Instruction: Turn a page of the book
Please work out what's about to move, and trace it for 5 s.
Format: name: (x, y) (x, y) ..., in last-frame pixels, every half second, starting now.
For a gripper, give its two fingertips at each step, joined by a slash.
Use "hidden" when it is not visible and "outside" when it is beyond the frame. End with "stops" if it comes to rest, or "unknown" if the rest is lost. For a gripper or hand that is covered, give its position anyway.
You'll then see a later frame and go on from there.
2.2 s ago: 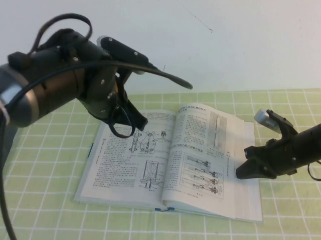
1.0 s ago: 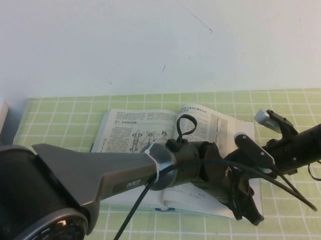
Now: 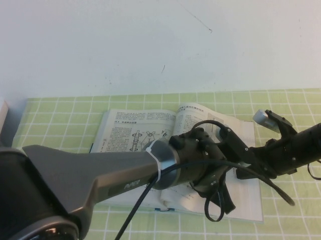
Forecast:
printed book page: (202, 158) (192, 153) (182, 149) (180, 148) (180, 148) (180, 148) (181, 146) (186, 141) (189, 139) stops
robot's left gripper: (229, 171)/(229, 171) (188, 150)/(188, 150) (175, 150)/(175, 150) (175, 150)/(175, 150) (175, 150)/(175, 150) (175, 149)/(175, 149) (175, 150)/(176, 150) (177, 123)/(178, 123) (253, 148)/(253, 148) (293, 195)/(293, 195) (265, 195)/(265, 195)
robot's right gripper: (242, 177)/(242, 177) (241, 177)/(241, 177) (240, 176)/(240, 176) (228, 148)/(228, 148) (224, 132)/(225, 132) (218, 141)/(225, 142) (201, 145)/(201, 145) (199, 144)/(199, 144) (196, 142)/(196, 142) (194, 142)/(194, 142) (194, 146)/(194, 146)

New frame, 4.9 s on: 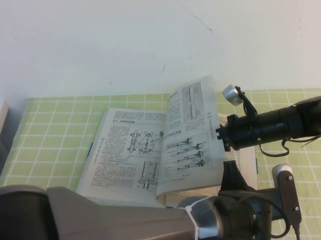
printed book page: (191, 137) (180, 136) (162, 137) (132, 152) (129, 157) (129, 157) (135, 157) stops
robot's left gripper: (271, 193)/(271, 193) (236, 183)/(236, 183) (216, 157)/(216, 157) (152, 123)/(152, 123) (120, 111)/(120, 111) (124, 108)/(124, 108) (126, 105)/(126, 105) (127, 103)/(127, 103) (100, 32)/(100, 32) (31, 120)/(31, 120) (4, 181)/(4, 181)
robot's right gripper: (194, 144)/(194, 144) (194, 146)/(194, 146) (195, 147)/(195, 147) (200, 155)/(200, 155) (197, 160)/(197, 160) (167, 156)/(167, 156) (182, 170)/(182, 170) (202, 164)/(202, 164) (197, 97)/(197, 97) (238, 95)/(239, 95) (294, 147)/(295, 147)

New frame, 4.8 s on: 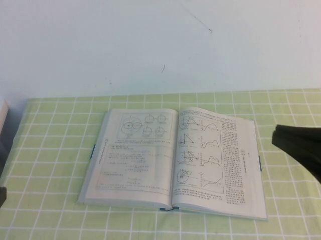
robot's left gripper: (8, 166)/(8, 166) (2, 191)/(2, 191) (2, 192)/(2, 192) (2, 192)/(2, 192) (2, 192)/(2, 192) (2, 192)/(2, 192) (2, 192)/(2, 192) (2, 192)/(2, 192) (26, 201)/(26, 201) outside outside
robot's right gripper: (271, 129)/(271, 129) (305, 142)/(305, 142) (312, 135)/(312, 135) outside outside outside outside stops

